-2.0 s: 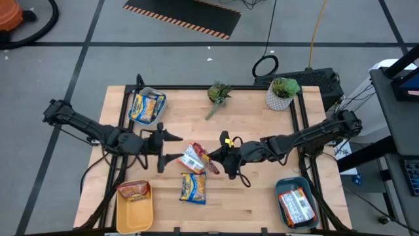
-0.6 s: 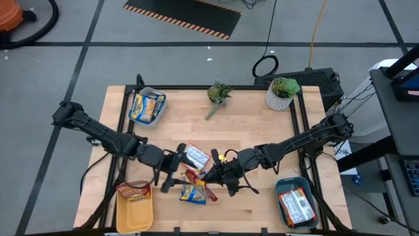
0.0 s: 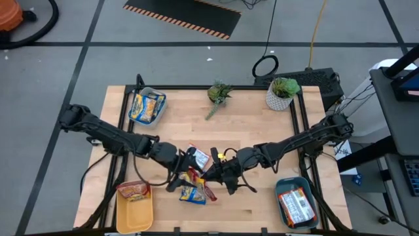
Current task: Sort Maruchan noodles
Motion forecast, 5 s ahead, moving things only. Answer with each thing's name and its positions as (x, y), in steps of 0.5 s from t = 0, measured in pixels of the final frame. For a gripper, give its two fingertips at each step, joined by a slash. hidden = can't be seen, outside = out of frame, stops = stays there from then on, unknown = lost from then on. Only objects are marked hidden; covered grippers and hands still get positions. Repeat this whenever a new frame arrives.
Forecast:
dark red noodle packet: (200, 184) (202, 182) (198, 179) (190, 176) (168, 181) (146, 193) (139, 195) (137, 195) stops
robot's left gripper: (203, 173)/(197, 187) (202, 176)/(198, 183) (201, 176)/(198, 182) (190, 171)/(188, 177) (168, 177)/(166, 183) (147, 190)/(145, 196) (137, 194)/(137, 200) (137, 193)/(137, 198) (136, 194)/(137, 199) (137, 193)/(137, 199) (134, 189)/(136, 202)
robot's right gripper: (200, 179)/(200, 179) (200, 178)/(200, 178) (202, 171)/(201, 168) (216, 157)/(215, 152) (222, 157)/(221, 152) stops

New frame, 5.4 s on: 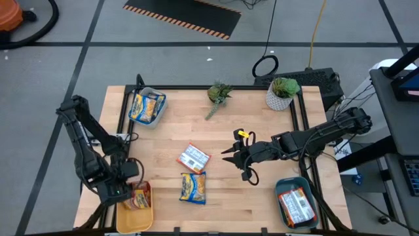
orange and white noodle packet: (194, 158) (194, 158) (194, 158) (194, 158) (194, 158) (194, 158) (194, 158) (196, 155) (202, 150) (208, 145) (214, 137)
robot's left gripper: (133, 171)/(135, 185) (151, 152)/(154, 167) (162, 148)/(165, 163) (166, 147)/(169, 161) (166, 147)/(169, 161) (166, 147)/(169, 161) (166, 147)/(169, 161) (166, 147)/(169, 161) (169, 146)/(172, 161) (176, 140)/(180, 155) (190, 137)/(195, 150)
robot's right gripper: (222, 157)/(222, 152) (217, 160)/(216, 152) (211, 160)/(210, 150) (210, 164)/(209, 154) (211, 160)/(211, 152) (209, 162)/(209, 154) (209, 160)/(209, 155) (208, 157)/(208, 157) (207, 148)/(207, 148) (209, 140)/(209, 140) (218, 128)/(218, 128)

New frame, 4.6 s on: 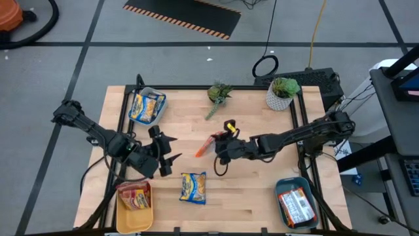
orange and white noodle packet: (209, 144) (215, 136) (216, 136) (216, 137) (216, 138) (220, 143) (221, 147) (221, 148) (221, 155) (223, 161) (225, 162)
robot's left gripper: (178, 138)/(182, 153) (195, 136)/(200, 150) (207, 135)/(212, 148) (208, 132)/(214, 142) (211, 137)/(212, 143) (212, 141)/(213, 147) (214, 144)/(215, 150) (214, 145)/(215, 150) (213, 150)/(214, 156) (215, 157)/(216, 164) (218, 164)/(220, 171)
robot's right gripper: (211, 136)/(211, 136) (219, 127)/(219, 127) (218, 128)/(218, 128) (217, 132)/(217, 132) (217, 133)/(217, 133) (227, 143)/(228, 136) (231, 156)/(231, 142) (229, 161)/(231, 147) (234, 175)/(236, 161) (235, 185)/(236, 170) (241, 189)/(241, 172)

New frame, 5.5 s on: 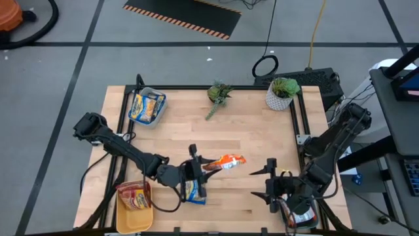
orange and white noodle packet: (227, 163) (237, 176) (241, 180) (238, 181) (237, 180) (236, 181) (236, 182) (263, 189) (291, 193) (292, 191) (294, 189)
robot's left gripper: (220, 161)/(221, 168) (230, 173)/(231, 180) (234, 176)/(235, 183) (231, 177)/(232, 183) (230, 175)/(231, 182) (229, 176)/(230, 183) (229, 176)/(230, 186) (228, 178)/(231, 197) stops
robot's right gripper: (251, 192)/(250, 175) (256, 188)/(256, 171) (258, 196)/(255, 179) (254, 192)/(253, 174) (240, 186)/(239, 169) (236, 185)/(235, 175) (237, 184)/(236, 177) (261, 191)/(260, 185) (291, 198)/(290, 191) (298, 194)/(297, 187) (297, 189)/(296, 183)

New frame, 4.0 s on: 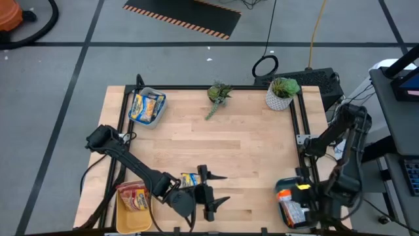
orange and white noodle packet: (291, 193) (292, 191) (294, 189) (295, 195) (295, 201) stops
robot's left gripper: (227, 177)/(230, 196) (227, 177)/(230, 196) (227, 176)/(230, 195) (228, 176)/(231, 194) (228, 177)/(231, 197) (226, 178)/(228, 196) (215, 186)/(218, 203) (200, 202)/(203, 219) (199, 201)/(203, 217) (197, 200)/(201, 216) (194, 198)/(198, 214)
robot's right gripper: (291, 198)/(290, 191) (298, 194)/(297, 187) (297, 189)/(296, 183) (303, 201)/(301, 191) (314, 230)/(309, 217) outside (269, 222)/(264, 209) (257, 205)/(254, 193) (258, 203)/(255, 191) stops

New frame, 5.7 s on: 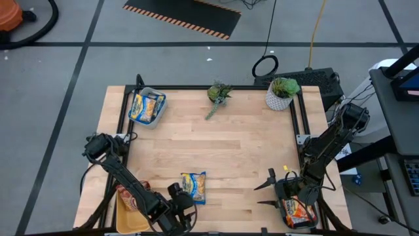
blue and yellow noodle packet: (193, 187) (193, 187) (193, 187) (196, 183) (200, 173) stops
robot's left gripper: (191, 197)/(195, 212) (193, 194)/(197, 209) (193, 193)/(198, 208) (195, 189)/(200, 203) (199, 175)/(205, 189) (199, 179)/(204, 193) (195, 189)/(200, 204) (189, 201)/(194, 216) (186, 178)/(190, 192) (188, 169)/(192, 181) (191, 172)/(193, 176)

